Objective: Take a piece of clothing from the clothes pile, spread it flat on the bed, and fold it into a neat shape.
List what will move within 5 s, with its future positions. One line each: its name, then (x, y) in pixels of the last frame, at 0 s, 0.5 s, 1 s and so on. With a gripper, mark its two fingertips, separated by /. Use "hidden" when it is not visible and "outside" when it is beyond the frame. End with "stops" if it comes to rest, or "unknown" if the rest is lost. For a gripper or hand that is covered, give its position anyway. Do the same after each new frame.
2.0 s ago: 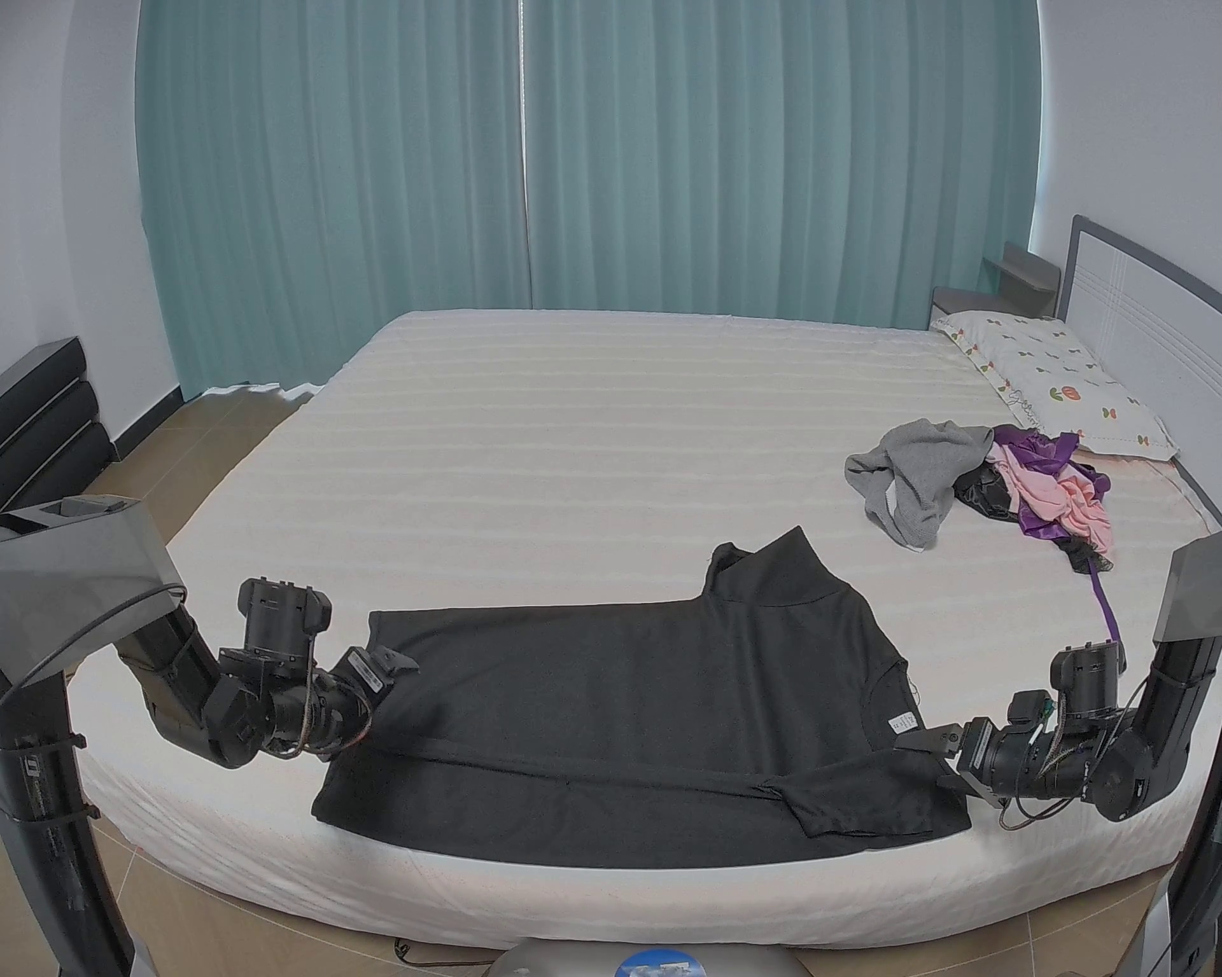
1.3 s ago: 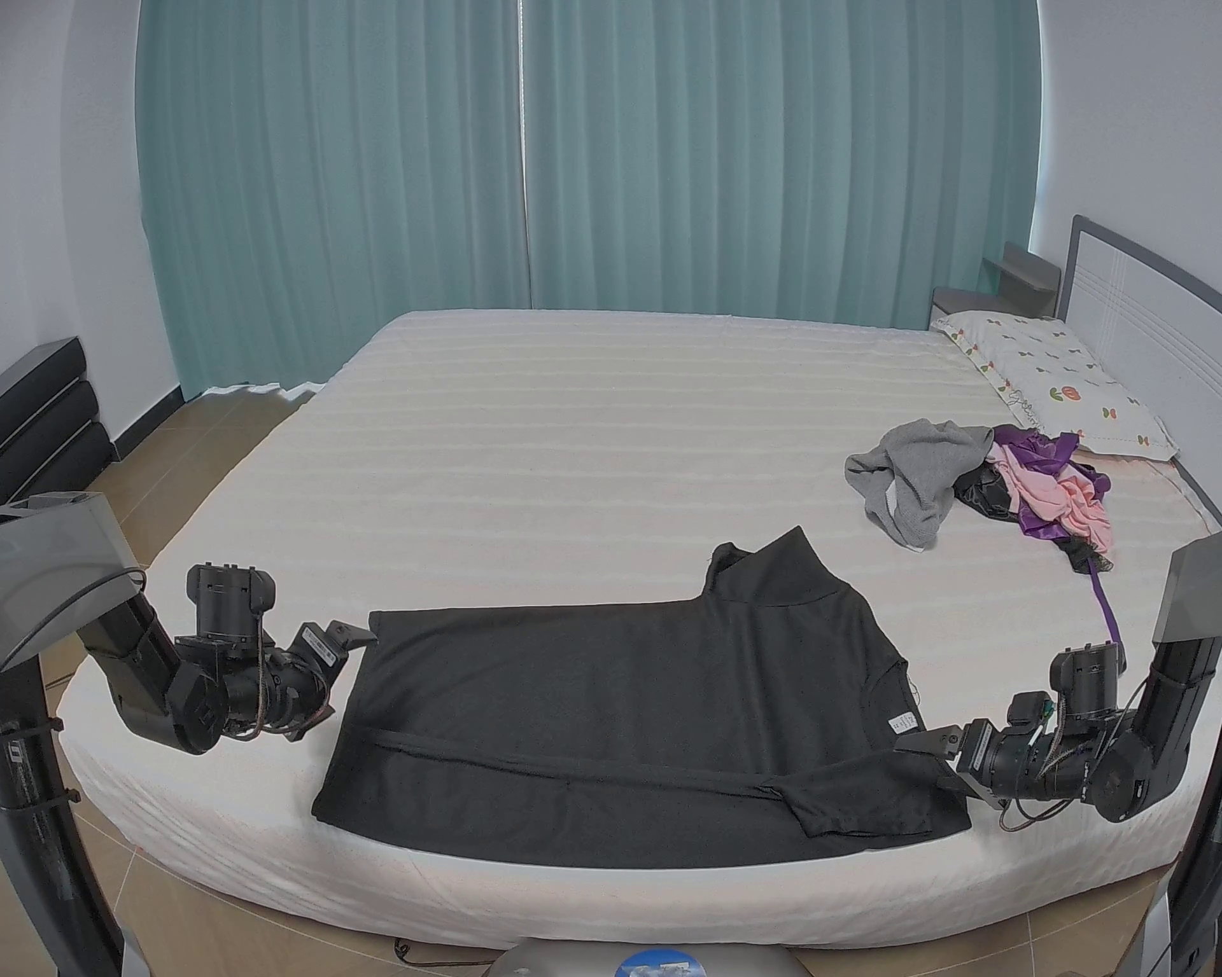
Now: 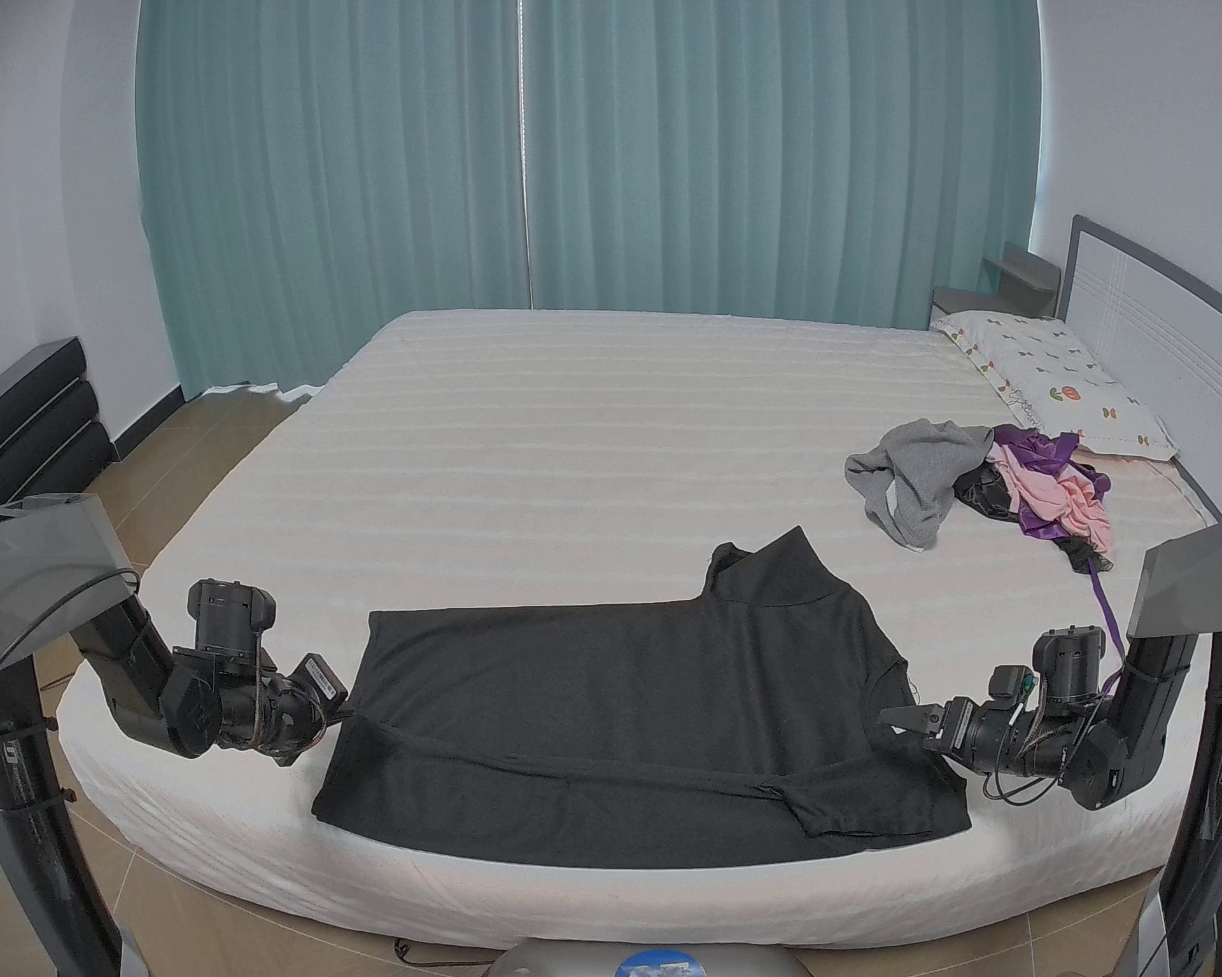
robot's left gripper: (348, 714)/(351, 711) (346, 701)/(348, 697) (357, 709)/(360, 706) (343, 719)/(395, 698) (349, 711)/(400, 694) (371, 714)/(374, 713) (364, 723)/(368, 722) (362, 721)/(365, 719) stops
robot's right gripper: (883, 719)/(927, 746) (884, 717)/(926, 740) (885, 718)/(926, 741) (883, 719)/(924, 741) (883, 719)/(923, 741) (883, 719)/(923, 742) (883, 718)/(923, 741) (875, 723)/(917, 740) (871, 743)/(913, 752) (903, 747)/(905, 748) (920, 726)/(923, 727)

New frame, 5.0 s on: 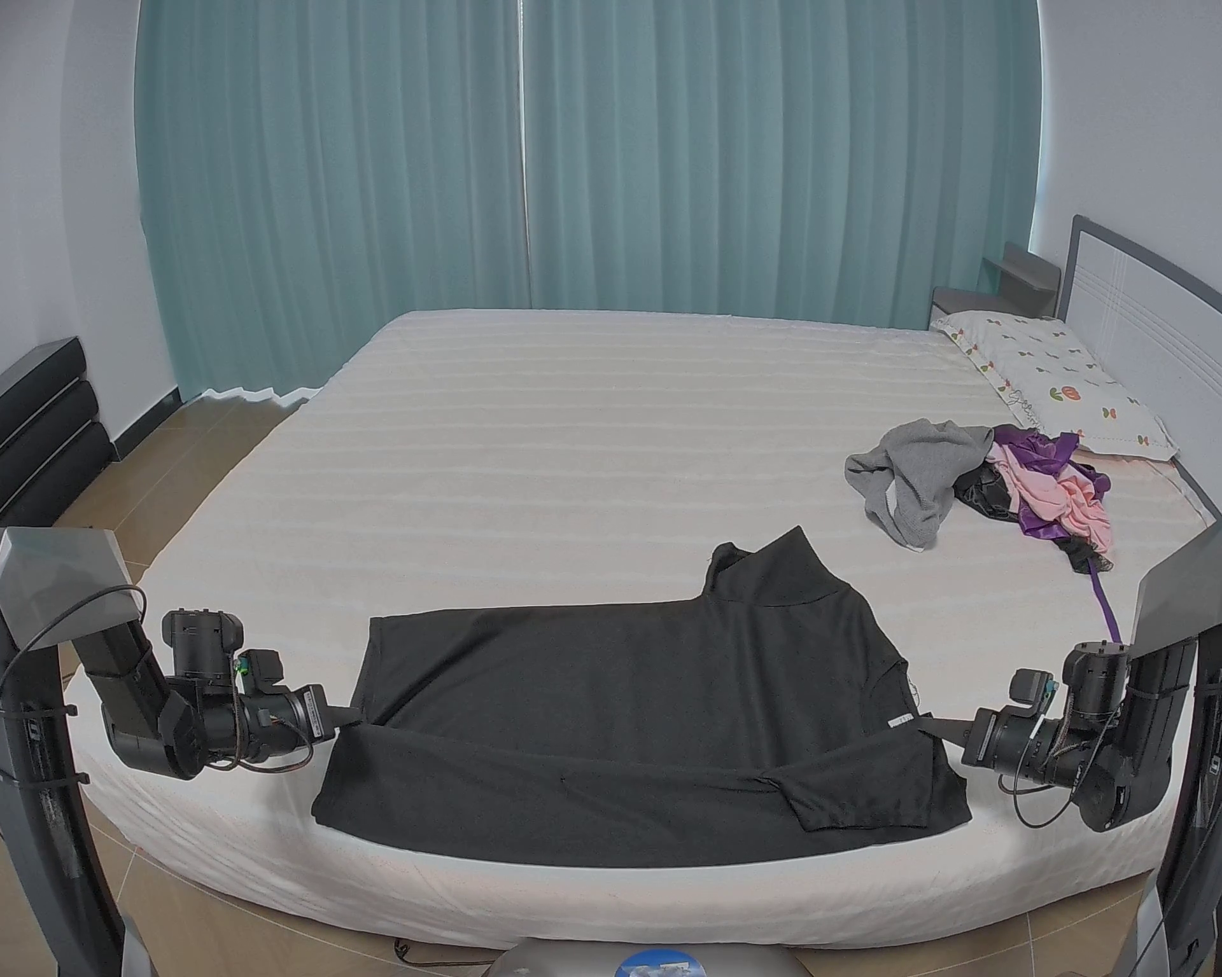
robot's left gripper: (355, 717)/(359, 716) (350, 717)/(353, 716) (327, 711)/(331, 710) (318, 734)/(321, 732) (312, 745)/(315, 744) (306, 733)/(310, 732) (314, 720)/(318, 718) (331, 718)/(335, 717) (347, 731)/(353, 728) (321, 738)/(376, 708) (304, 718)/(354, 678)
robot's right gripper: (922, 725)/(925, 726) (929, 728)/(931, 728) (955, 723)/(957, 724) (977, 727)/(978, 728) (978, 752)/(980, 752) (975, 755)/(977, 755) (960, 734)/(961, 734) (932, 727)/(933, 727) (917, 729)/(923, 729) (903, 708)/(932, 720) (902, 724)/(929, 743)

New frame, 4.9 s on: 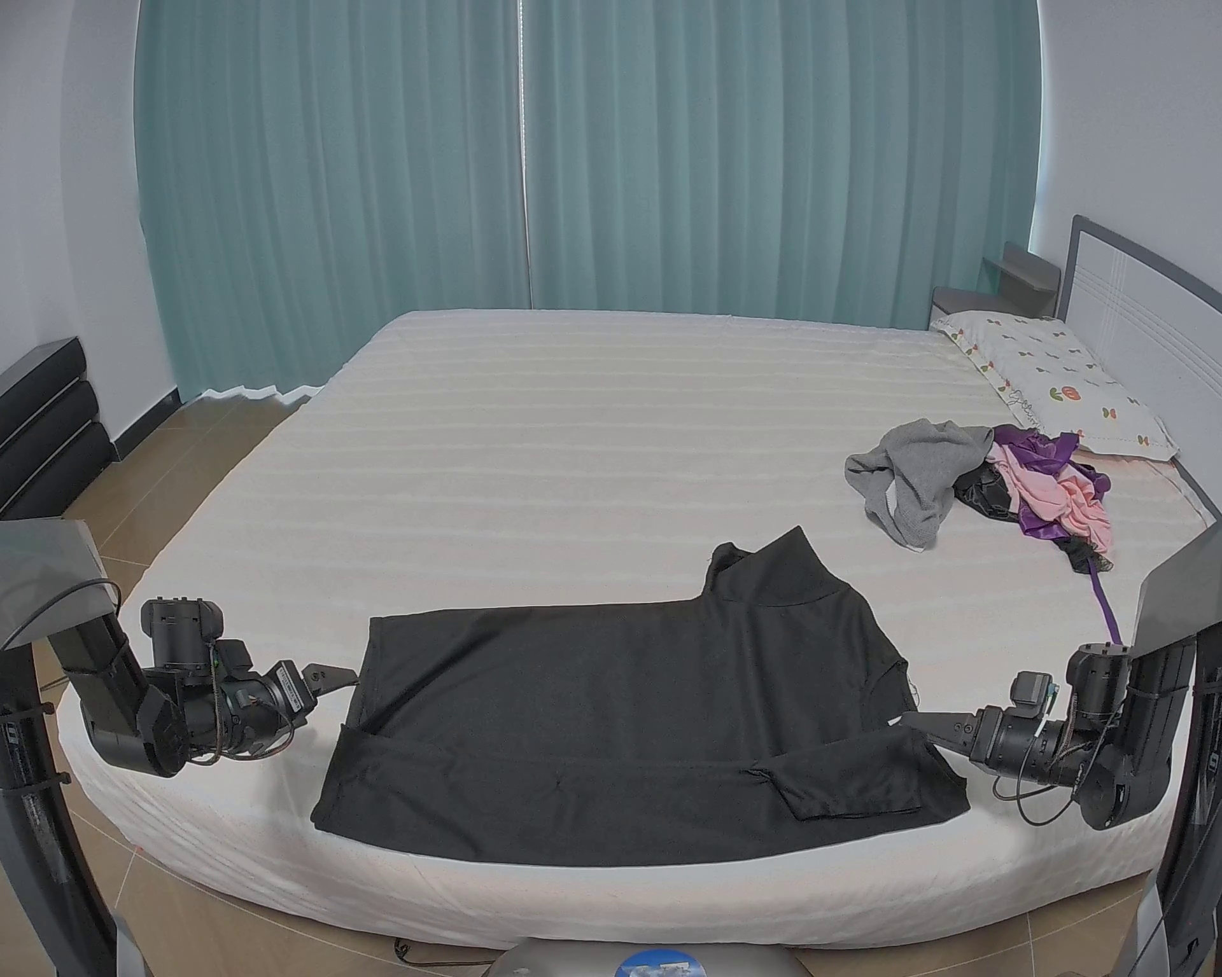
black T-shirt: (657, 719) (657, 744) stops
robot's left gripper: (306, 720)/(356, 680) (302, 708)/(351, 666) (314, 650)/(358, 600) (350, 636)/(398, 590) (357, 662)/(407, 621) (371, 638)/(374, 635) (360, 616)/(363, 614) (356, 622)/(358, 620) (357, 627)/(360, 624) stops
robot's right gripper: (904, 720)/(931, 739) (901, 727)/(928, 746) (896, 713)/(929, 738) (888, 698)/(924, 728) (887, 701)/(923, 730) (888, 700)/(924, 729) (889, 694)/(925, 723) (878, 655)/(918, 685) (835, 587)/(883, 621) (813, 572)/(864, 604) (812, 585)/(862, 616)

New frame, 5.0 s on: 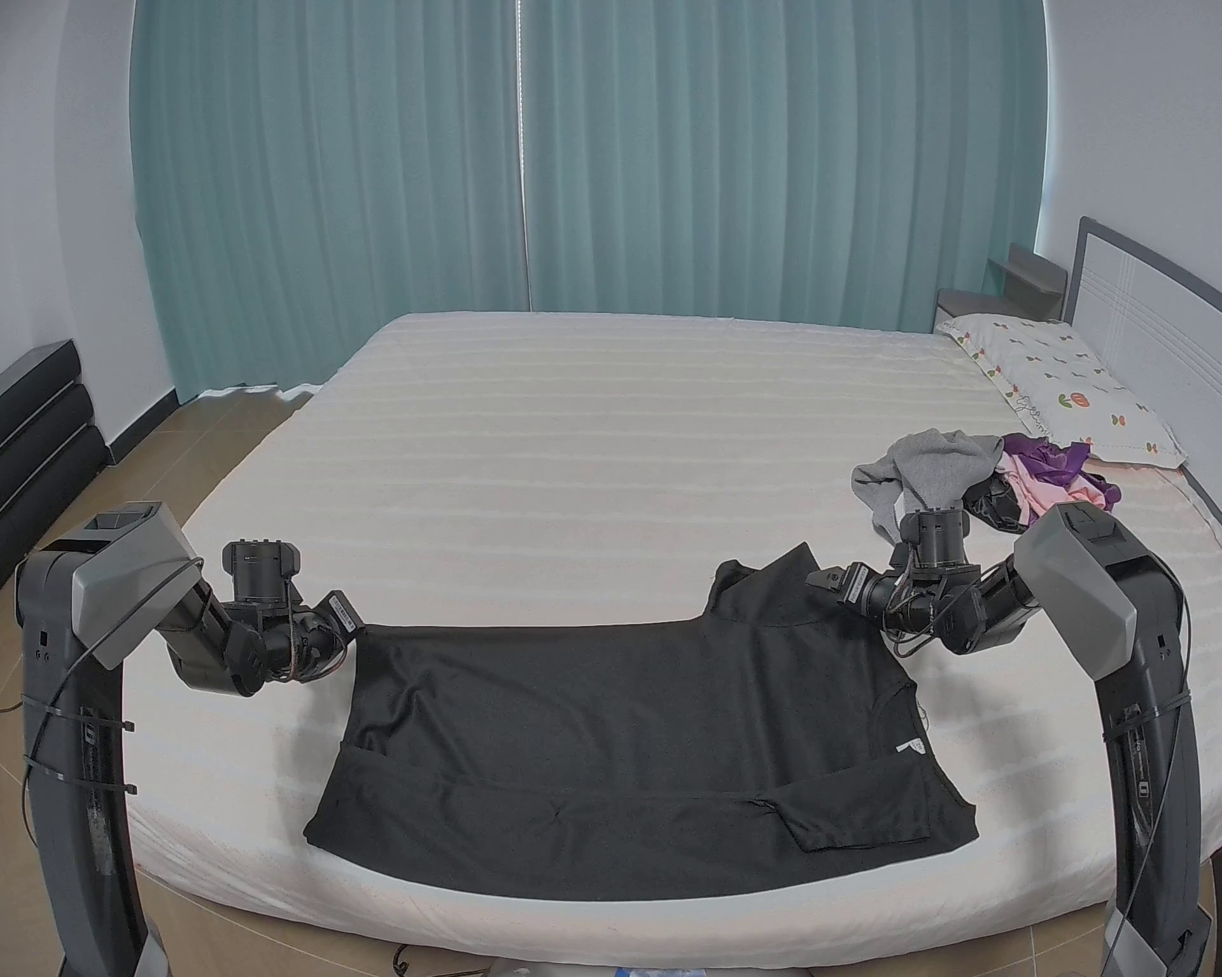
black T-shirt: (655, 746) (655, 744) (653, 739) (651, 735) (649, 731) (648, 732) (646, 737) (648, 756) (653, 776) stops
robot's left gripper: (357, 632)/(360, 630) (356, 630)/(359, 628) (348, 615)/(351, 612) (345, 608)/(348, 605) (342, 602)/(345, 600) (341, 595)/(344, 592) (336, 606)/(339, 603) (328, 630)/(331, 628) (329, 687)/(331, 684) (330, 726)/(333, 724) (305, 753)/(362, 713)
robot's right gripper: (812, 585)/(862, 616) (853, 601)/(857, 603) (870, 572)/(873, 574) (877, 567)/(880, 570) (882, 561)/(885, 564) (885, 564)/(888, 567) (893, 576)/(896, 579) (898, 625)/(901, 627) (917, 675)/(919, 677) (914, 725)/(917, 726) (897, 694)/(940, 724)

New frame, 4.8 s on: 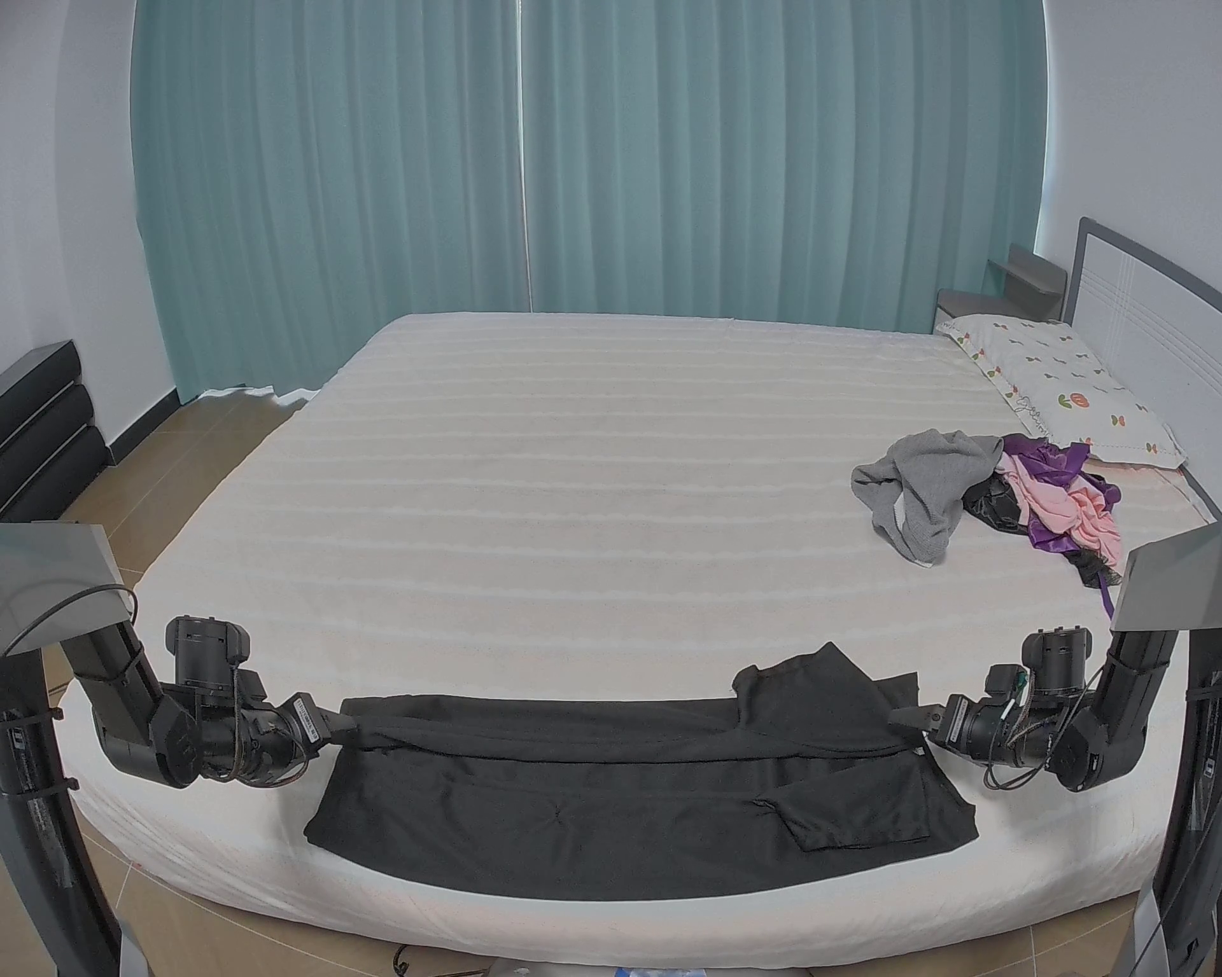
robot's left gripper: (316, 752)/(352, 727) (306, 709)/(357, 659) (339, 686)/(390, 639) (370, 686)/(378, 681) (341, 666)/(344, 664) (338, 682)/(381, 637) (378, 686)/(427, 629) (406, 714)/(460, 662) (414, 765)/(476, 721) (388, 760)/(454, 714) (335, 754)/(403, 708)
robot's right gripper: (894, 719)/(931, 738) (897, 663)/(937, 701) (885, 658)/(923, 701) (883, 660)/(921, 704) (883, 661)/(921, 705) (883, 662)/(921, 706) (883, 664)/(921, 707) (883, 665)/(921, 708) (883, 662)/(921, 705) (885, 664)/(922, 707) (894, 659)/(936, 706)

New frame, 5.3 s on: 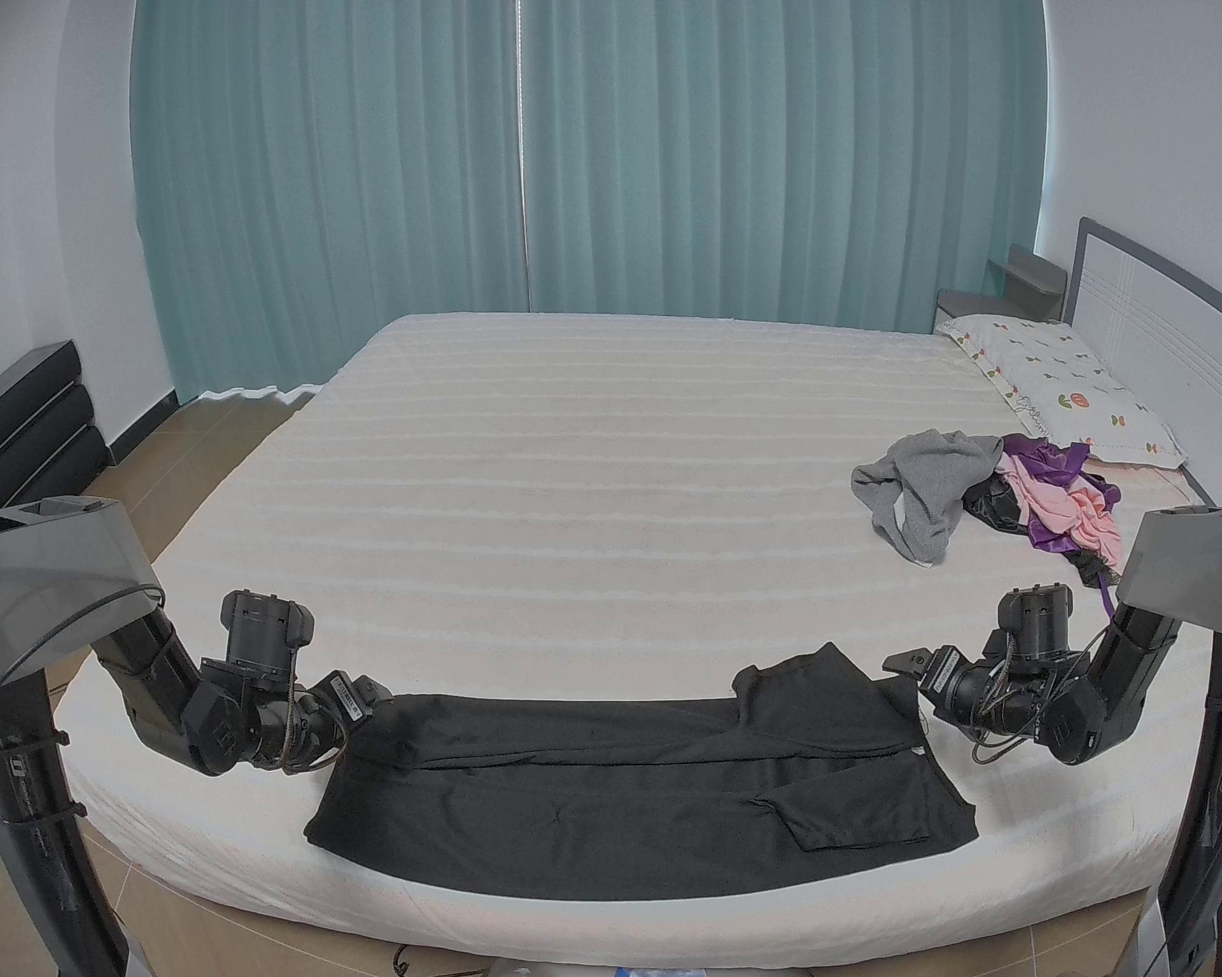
black T-shirt: (657, 784) (657, 784) (657, 784) (657, 784) (655, 776) (644, 745) (646, 764) (652, 777) stops
robot's left gripper: (322, 745)/(385, 699) (345, 716)/(349, 713) (342, 705)/(346, 702) (343, 704)/(346, 701) (339, 683)/(342, 680) (330, 579)/(333, 575) (324, 621)/(327, 617) (313, 663)/(316, 660) (317, 709)/(320, 706) (298, 745)/(351, 705) (315, 691)/(371, 642)
robot's right gripper: (888, 668)/(937, 713) (862, 693)/(917, 742) (870, 698)/(927, 746) (868, 713)/(905, 743) (896, 699)/(900, 702) (909, 586)/(911, 590) (915, 631)/(918, 635) (927, 684)/(930, 686) (926, 730)/(929, 732) (900, 732)/(945, 758) (908, 680)/(955, 726)

